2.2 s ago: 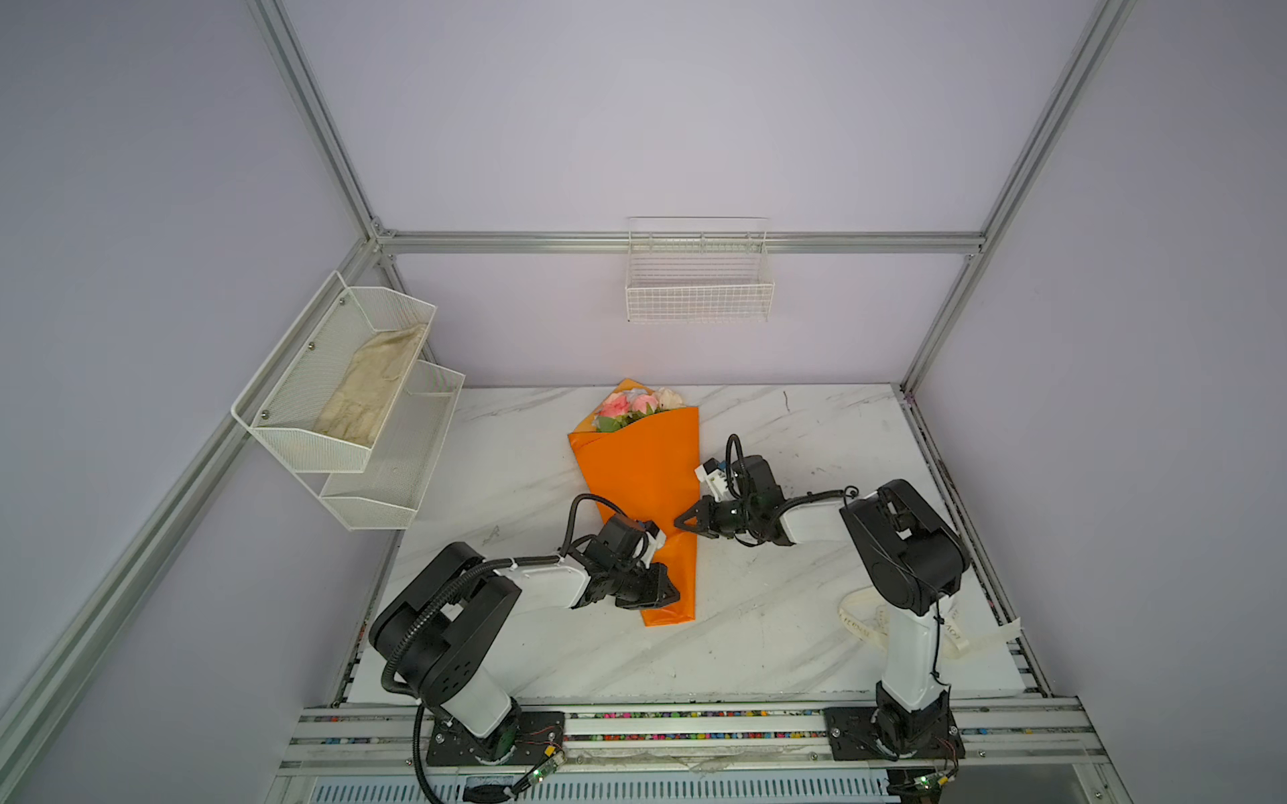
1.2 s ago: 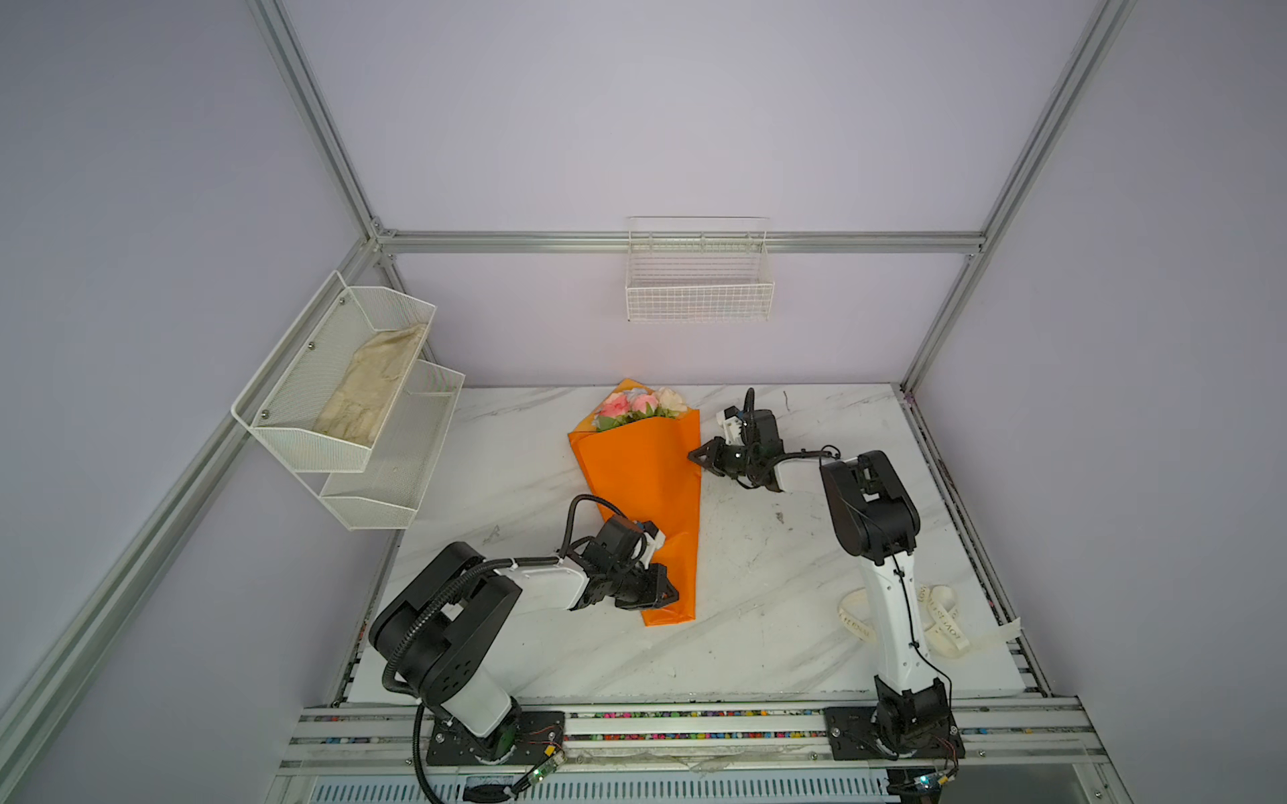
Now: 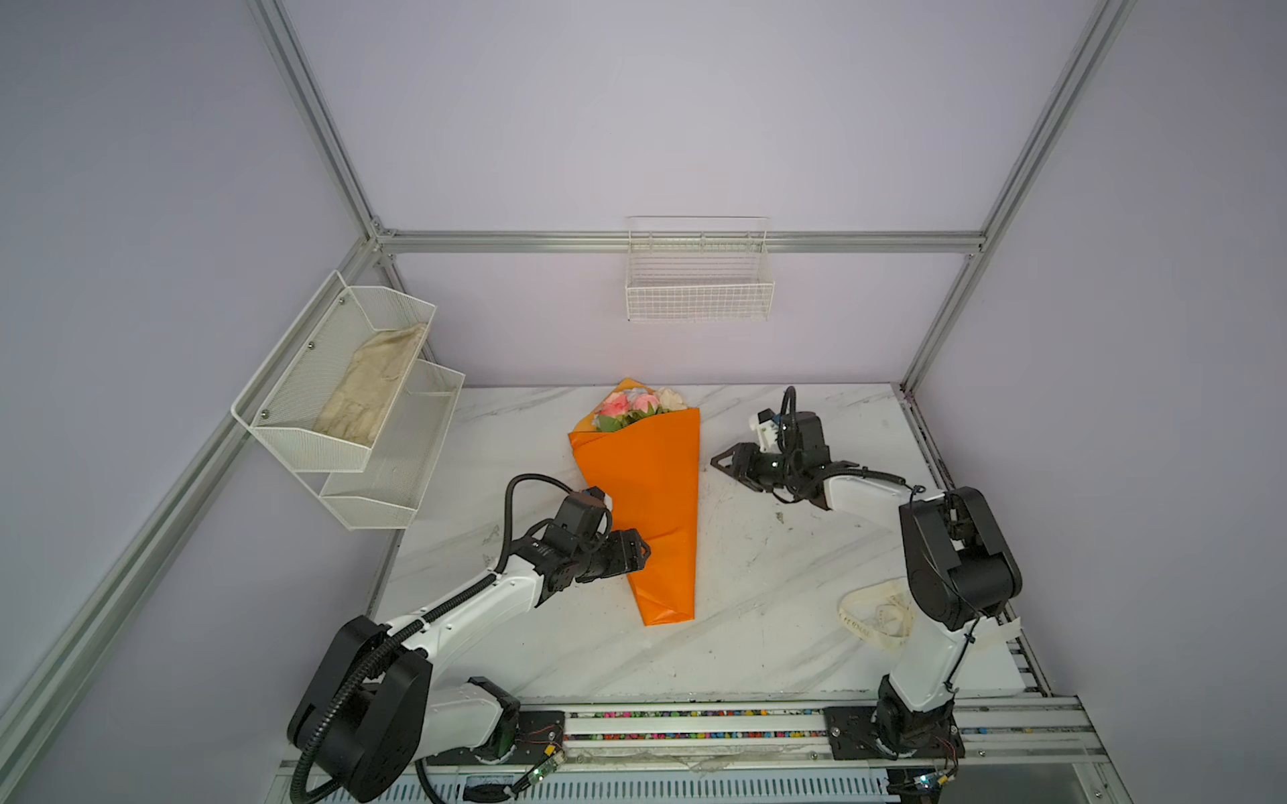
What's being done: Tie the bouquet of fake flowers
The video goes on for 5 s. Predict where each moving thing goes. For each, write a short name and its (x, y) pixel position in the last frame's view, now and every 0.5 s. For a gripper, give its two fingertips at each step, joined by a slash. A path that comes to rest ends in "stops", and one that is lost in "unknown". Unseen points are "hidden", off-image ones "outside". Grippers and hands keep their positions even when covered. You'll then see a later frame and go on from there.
orange-wrapped flower bouquet: (647, 486) (647, 486) (647, 486) (661, 472) (675, 460) stops
cream ribbon: (911, 621) (911, 621) (911, 621) (911, 621) (911, 621) (911, 621) (911, 621) (911, 621) (911, 621) (911, 621) (874, 600)
robot's left gripper: (614, 561)/(648, 552) (608, 550)/(633, 534) (624, 529)/(629, 525) (638, 506)/(640, 504) (660, 484)/(662, 482) (648, 481)/(664, 470) (628, 498)/(650, 485) (614, 503)/(638, 493) (611, 512)/(635, 503) (611, 516)/(635, 507) (628, 508)/(650, 504)
robot's right gripper: (711, 463)/(723, 471) (691, 499)/(705, 506) (680, 485)/(690, 492) (700, 480)/(703, 483) (715, 460)/(718, 464) (738, 458)/(750, 468) (846, 489)/(861, 503) (851, 567)/(867, 584) (841, 579)/(858, 598) (827, 589)/(830, 591) (745, 470)/(745, 470)

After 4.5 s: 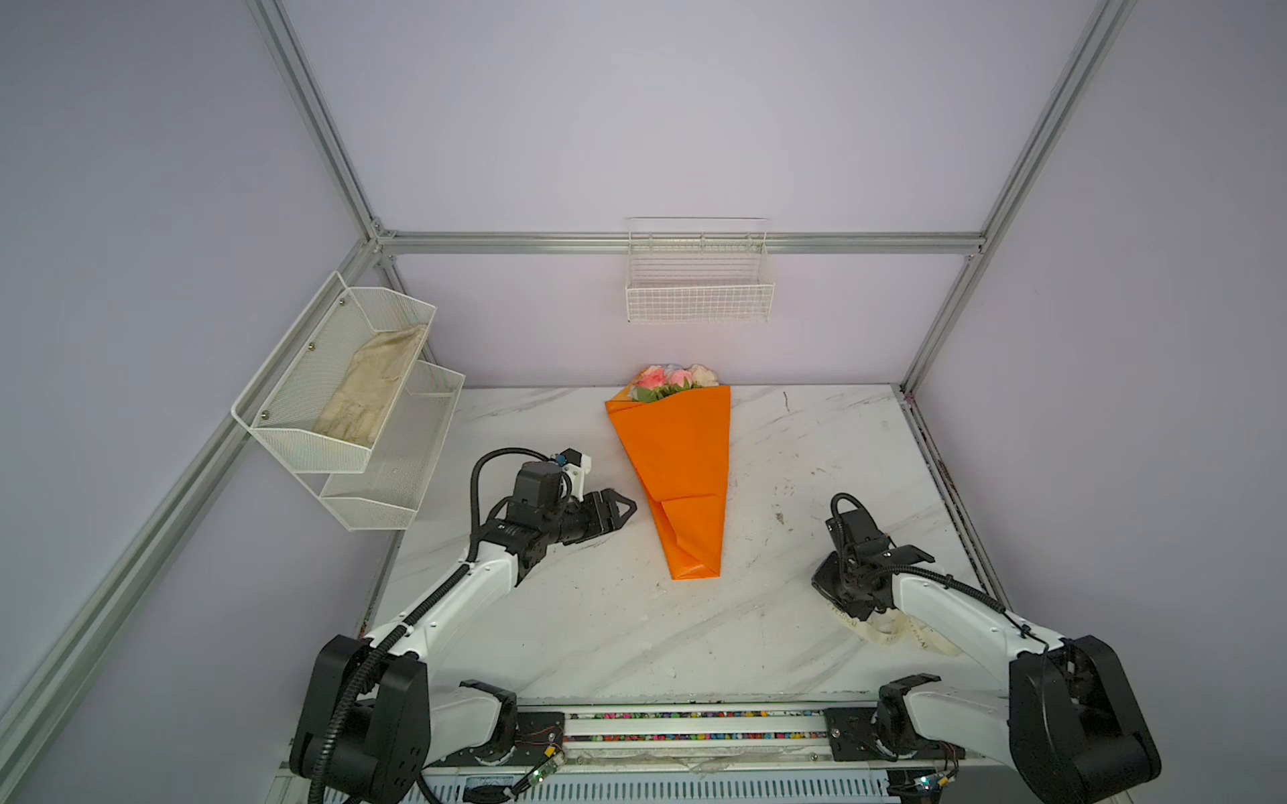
cream ribbon: (911, 621) (874, 600) (838, 578) (806, 557) (796, 543) (795, 543) (775, 544) (747, 560) (722, 582) (716, 587) (714, 576)
robot's left gripper: (611, 516)/(635, 507) (628, 508)/(650, 504) (710, 523)/(733, 535) (731, 504)/(754, 517) (755, 502)/(769, 510) (766, 503)/(771, 508) (737, 485)/(737, 485) (675, 511)/(675, 511) (619, 529)/(620, 529) (613, 533)/(614, 534) (599, 525)/(599, 525)
robot's right gripper: (827, 589)/(830, 591) (745, 470)/(745, 470) (729, 459)/(730, 459) (741, 451)/(742, 451) (753, 441)/(753, 441) (753, 440)/(753, 440) (768, 446)/(775, 450) (790, 496)/(812, 509) (827, 555)/(853, 575) (828, 563)/(851, 583) (848, 558)/(848, 559)

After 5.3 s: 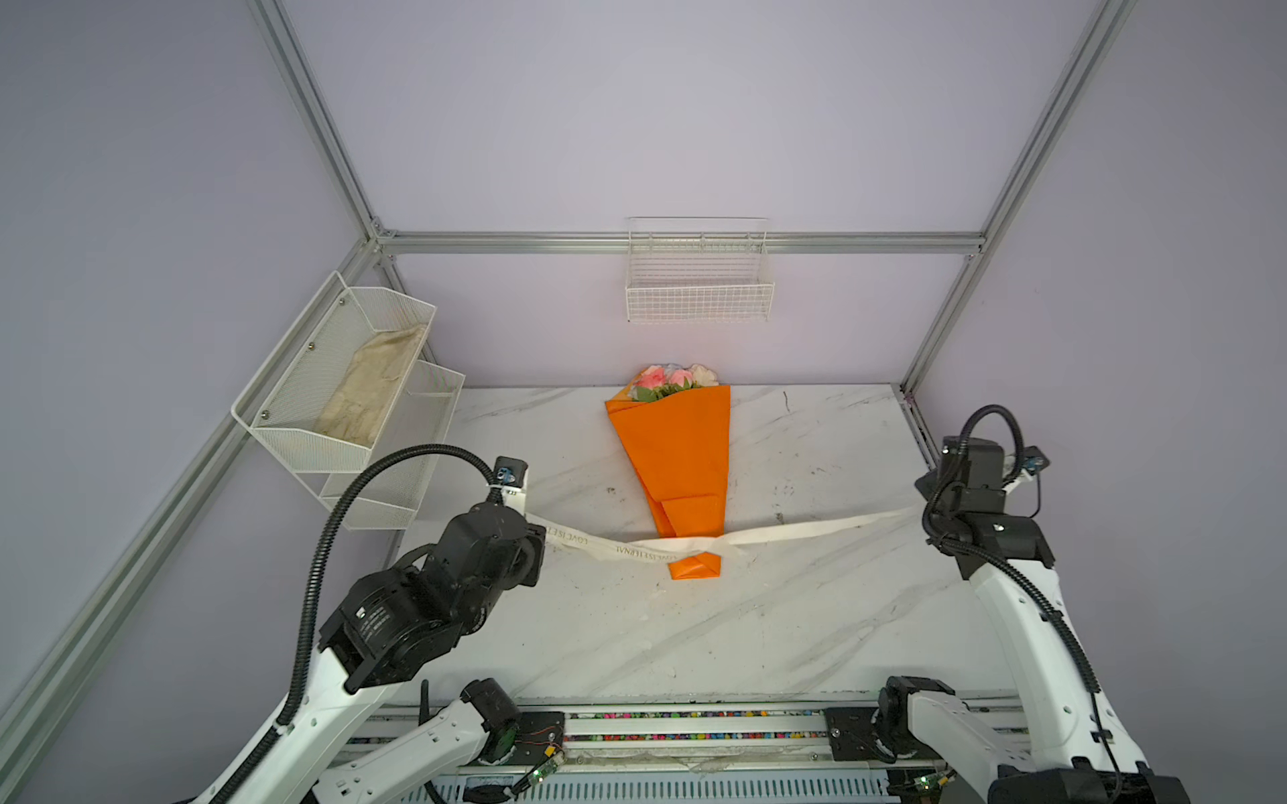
cream ribbon: (708, 543) (720, 565) (732, 531) (656, 520) (682, 533) (722, 592) (712, 599) stops
robot's left gripper: (525, 517)/(526, 518) (555, 528)/(556, 528) (497, 490)/(498, 490) (345, 479)/(347, 479) (543, 514)/(544, 515) (585, 552)/(590, 554) (544, 570)/(593, 563) (527, 614)/(558, 588) (530, 627)/(553, 604) (533, 624)/(540, 617) (497, 607)/(498, 606)
robot's right gripper: (958, 484)/(958, 485) (977, 473)/(977, 473) (963, 462)/(964, 462) (808, 416)/(808, 416) (925, 475)/(925, 475) (1002, 504)/(1002, 505) (990, 498)/(990, 498) (970, 493)/(970, 494) stops

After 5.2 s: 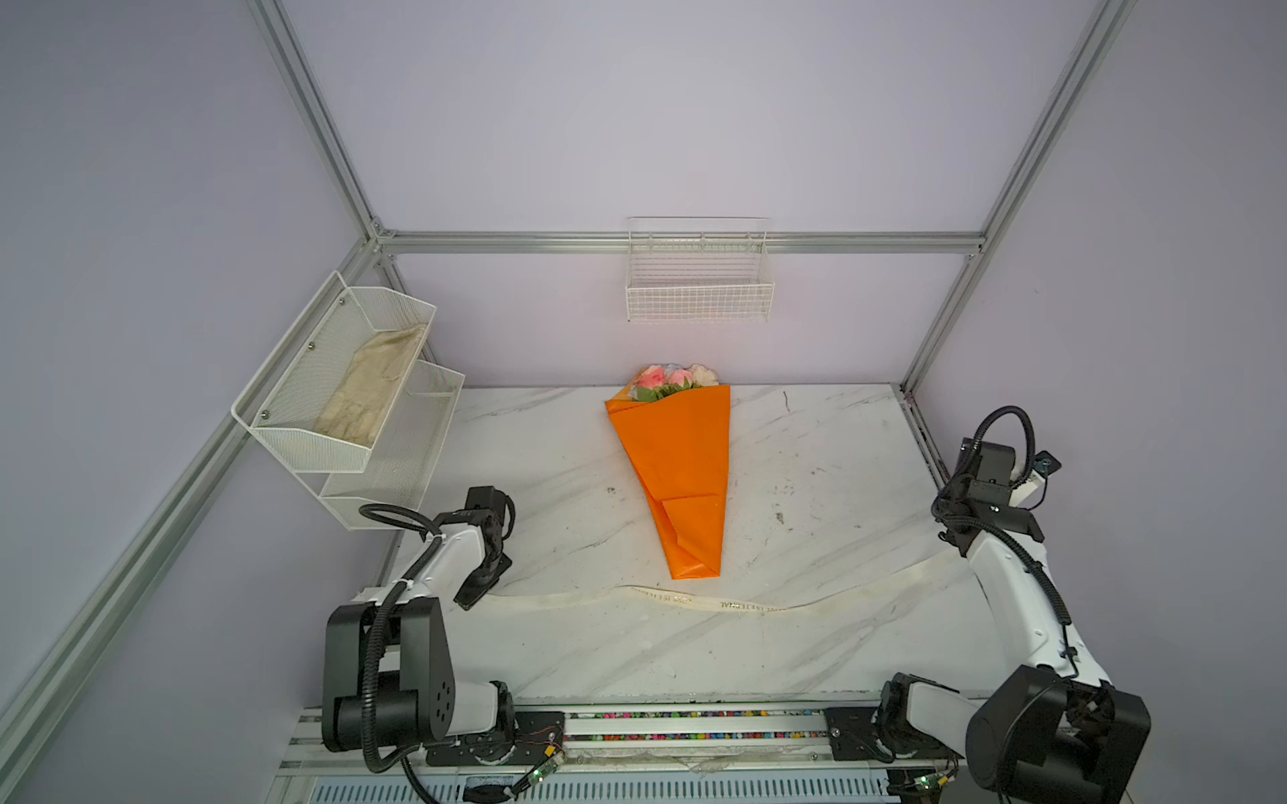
robot's left gripper: (472, 592)/(473, 591) (470, 557)/(471, 556) (474, 539)/(475, 539) (473, 536)/(495, 524) (540, 519)/(576, 502) (611, 497)/(639, 473) (635, 482)/(654, 459) (646, 455)/(657, 441) (649, 444)/(651, 441) (650, 434)/(650, 434) (648, 420)/(648, 419)
robot's right gripper: (991, 502)/(992, 502) (1006, 476)/(1006, 476) (1004, 463)/(1004, 464) (973, 457)/(991, 472) (833, 453)/(851, 466) (731, 476)/(746, 487) (707, 448)/(719, 458) (696, 426)/(706, 436) (693, 420)/(696, 424) (695, 422)/(695, 423) (702, 409)/(702, 409)

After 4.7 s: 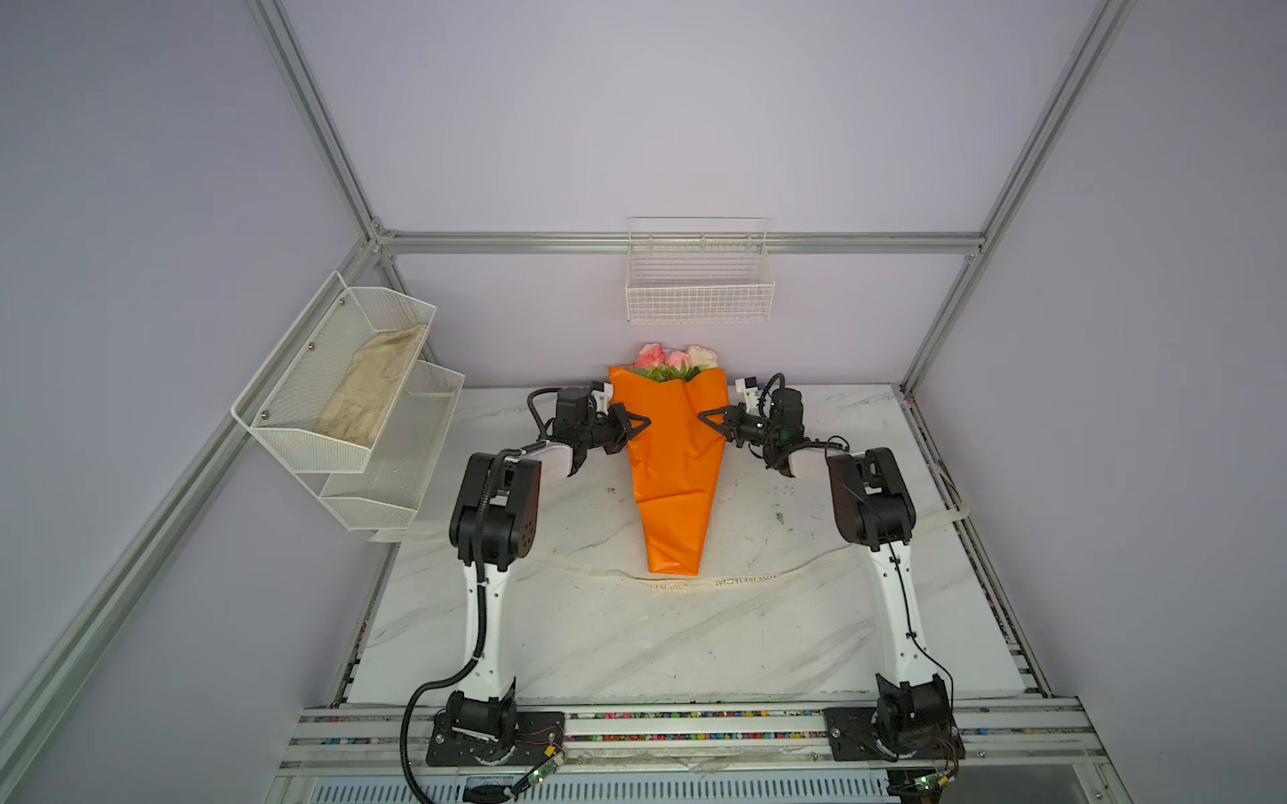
orange-wrapped flower bouquet: (674, 446) (676, 450) (690, 506) (696, 545) (694, 555) (700, 519) (698, 509) (701, 525) stops
cream ribbon: (720, 581) (720, 581) (720, 581) (720, 581) (720, 581) (716, 561) stops
robot's left gripper: (649, 420)/(650, 420) (649, 427)/(649, 427) (661, 474)/(661, 474) (666, 517)/(666, 517) (663, 530)/(664, 529) (670, 497)/(670, 497) (668, 486)/(669, 486) (670, 493)/(670, 493) (669, 513)/(669, 513) stops
robot's right gripper: (697, 416)/(698, 417) (706, 415)/(706, 416) (723, 457)/(724, 458) (728, 505)/(729, 506) (724, 514)/(725, 515) (729, 482)/(729, 482) (727, 472)/(728, 473) (736, 481)/(737, 482) (736, 502)/(736, 503) stops

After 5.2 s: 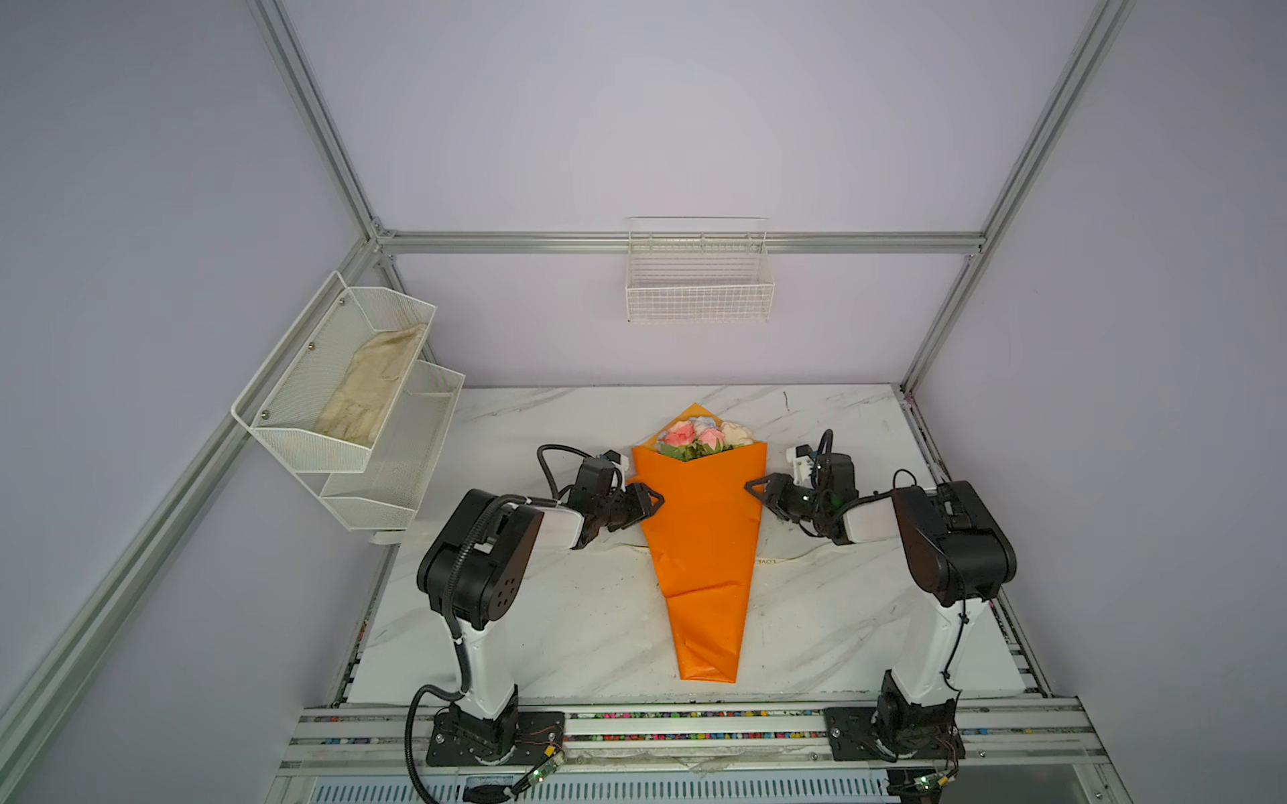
robot's left gripper: (649, 507)/(664, 500) (616, 503)/(652, 487) (533, 552)/(573, 525) (509, 558)/(548, 531) (519, 549)/(540, 533) (528, 539)/(529, 538) (546, 509)/(546, 509) (555, 508)/(556, 507) (559, 507)/(559, 507) (558, 507)/(559, 507) (552, 498)/(552, 498)
robot's right gripper: (747, 486)/(755, 494) (793, 479)/(816, 496) (833, 469)/(864, 489) (836, 477)/(868, 496) (831, 482)/(863, 501) (835, 482)/(867, 501) (905, 510)/(931, 536) (919, 520)/(945, 544) (917, 518)/(929, 527) (913, 517)/(914, 518) (848, 478)/(848, 478)

